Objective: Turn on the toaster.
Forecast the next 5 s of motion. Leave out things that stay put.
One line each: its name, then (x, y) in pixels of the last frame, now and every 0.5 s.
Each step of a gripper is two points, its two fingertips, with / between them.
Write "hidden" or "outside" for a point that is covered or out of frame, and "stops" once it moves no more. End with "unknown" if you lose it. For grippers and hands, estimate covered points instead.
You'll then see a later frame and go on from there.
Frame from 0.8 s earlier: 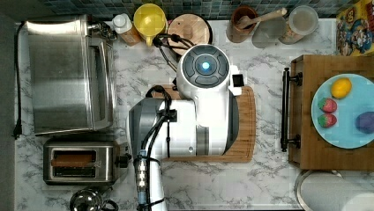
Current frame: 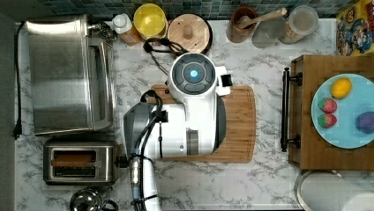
gripper: (189, 98)/(184, 95) (164, 114)/(159, 112) (141, 134)/(135, 133) (135, 157)/(130, 157) (121, 165)/(115, 166) (116, 164)/(111, 165) (122, 165)/(117, 165) (126, 162)/(121, 162) (129, 160)/(124, 161) (130, 160)/(125, 160) (131, 156)/(126, 156)

